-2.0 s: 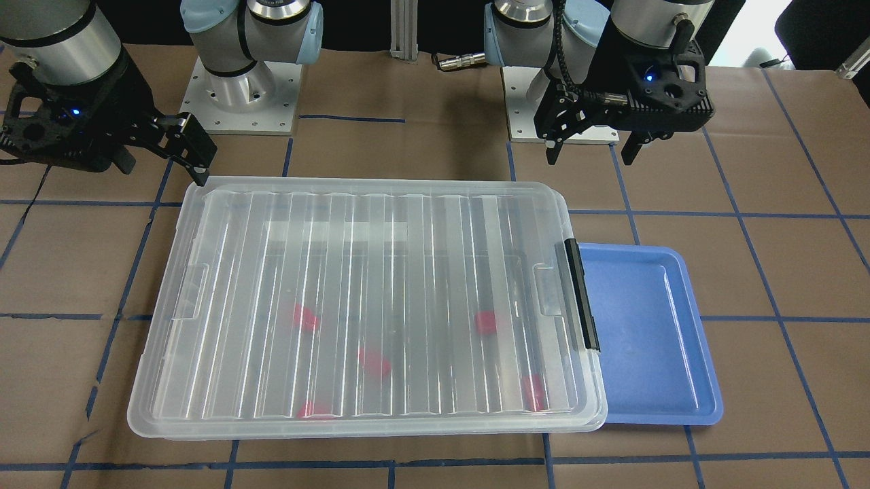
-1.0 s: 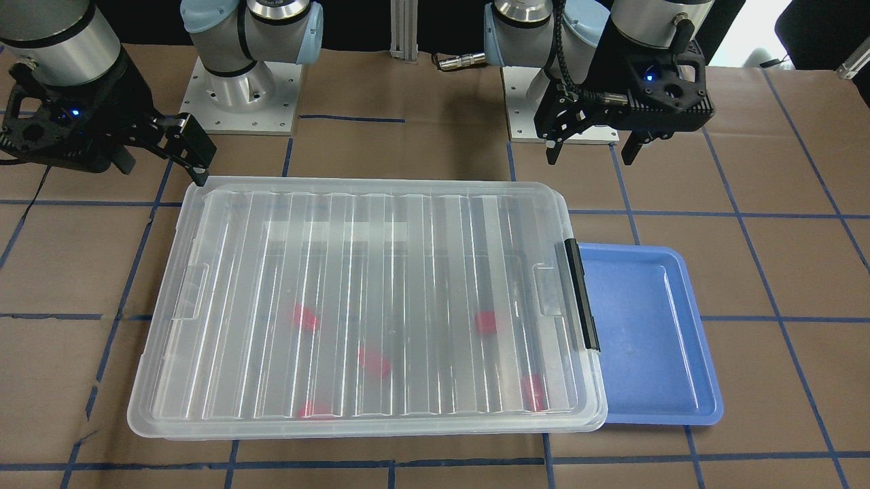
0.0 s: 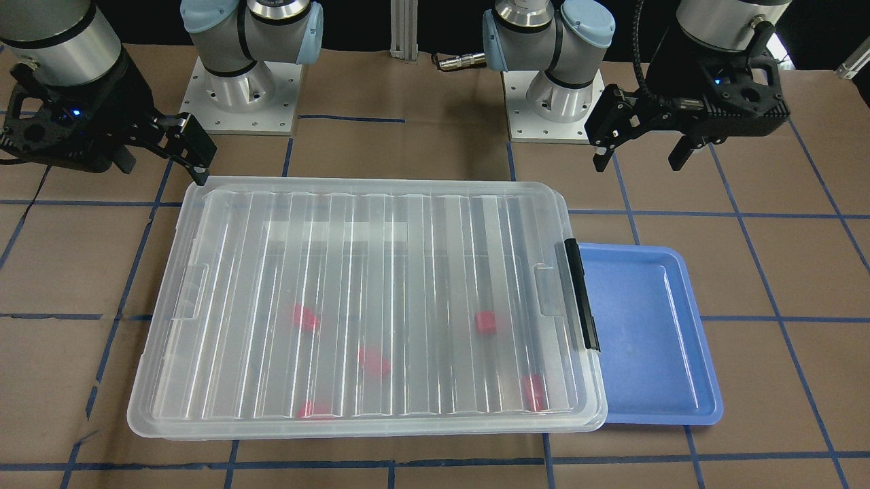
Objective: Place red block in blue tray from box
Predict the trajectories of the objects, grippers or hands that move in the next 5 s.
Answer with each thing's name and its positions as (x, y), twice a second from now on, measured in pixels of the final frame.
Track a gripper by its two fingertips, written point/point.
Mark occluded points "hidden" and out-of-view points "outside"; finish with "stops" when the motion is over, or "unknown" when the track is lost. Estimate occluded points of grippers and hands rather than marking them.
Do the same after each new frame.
clear plastic box lid: (370, 304) (370, 304) (370, 304) (370, 304) (370, 304) (370, 304) (369, 304) (364, 304) (359, 304) (318, 303) (282, 302)
robot's left gripper: (663, 166)/(594, 166) (639, 167)/(569, 167) (629, 166)/(560, 165) stops
robot's right gripper: (202, 180)/(135, 168) (202, 180)/(135, 168) (202, 181)/(135, 169) (191, 187)/(123, 174) (145, 220)/(76, 211) (153, 260)/(86, 259) (180, 261)/(118, 266) (184, 264)/(123, 269) (174, 270)/(111, 274) (142, 270)/(77, 274) (84, 263)/(17, 267)

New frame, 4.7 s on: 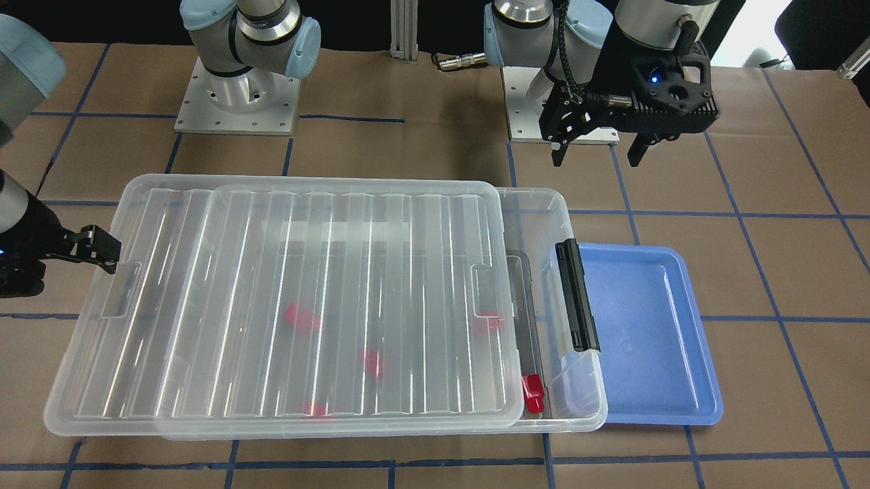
clear plastic box lid: (295, 303) (270, 302) (245, 301) (220, 300) stops
robot's left gripper: (628, 162)/(559, 162) (618, 175)/(551, 174) (600, 195)/(536, 194) (575, 212)/(513, 195) (553, 228)/(514, 183) (529, 232)/(522, 182) (519, 260)/(515, 213) (516, 296)/(509, 248) (509, 320)/(501, 273) (503, 337)/(495, 292) (489, 340)/(483, 297)
robot's right gripper: (113, 268)/(47, 272) (59, 259)/outside (24, 253)/outside (43, 230)/outside (69, 190)/outside stops

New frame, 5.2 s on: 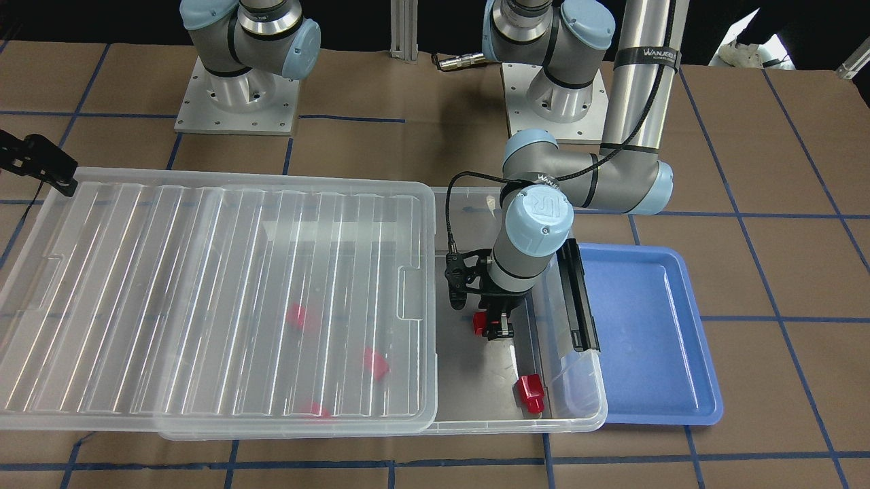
clear plastic box lid: (219, 300) (219, 300) (219, 300) (219, 300) (219, 300) (219, 300) (219, 300) (228, 301) (243, 302) (271, 304) (310, 305)
red block: (489, 322) (528, 296) (566, 270) (592, 272) (610, 291) (628, 310) (627, 315) stops
robot's left gripper: (487, 334)/(483, 305) (500, 322)/(497, 305) (541, 279)/(536, 260) (648, 278)/(639, 259) (653, 307)/(646, 289) (630, 319)/(624, 302) (632, 326)/(623, 297) (658, 297)/(638, 249) (669, 232)/(642, 178) (666, 212)/(619, 164) (657, 186)/(591, 167)
robot's right gripper: (70, 189)/outside (70, 189)/outside (69, 189)/outside (69, 189)/outside (69, 192)/outside (30, 226)/outside outside outside (36, 252)/outside (72, 255)/(12, 251) (113, 261)/(54, 258)

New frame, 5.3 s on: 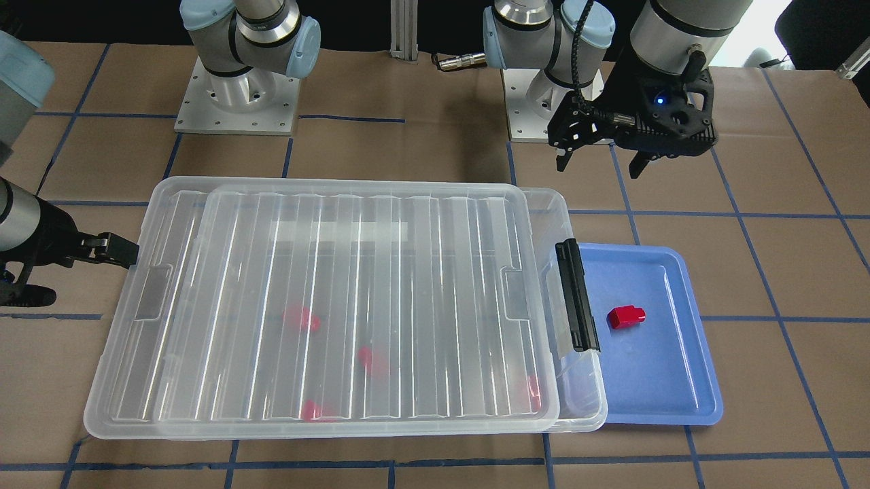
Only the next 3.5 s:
clear plastic box lid: (329, 306) (347, 306) (365, 306) stops
robot's left gripper: (631, 174)/(564, 166) (607, 163)/(542, 159) (608, 164)/(543, 160) (611, 177)/(544, 174) (610, 174)/(543, 171) stops
robot's right gripper: (133, 263)/(74, 260) (164, 265)/(107, 262) (127, 267)/(62, 264) (110, 212)/(35, 204) (199, 189)/(127, 181) (219, 182)/(147, 176) stops

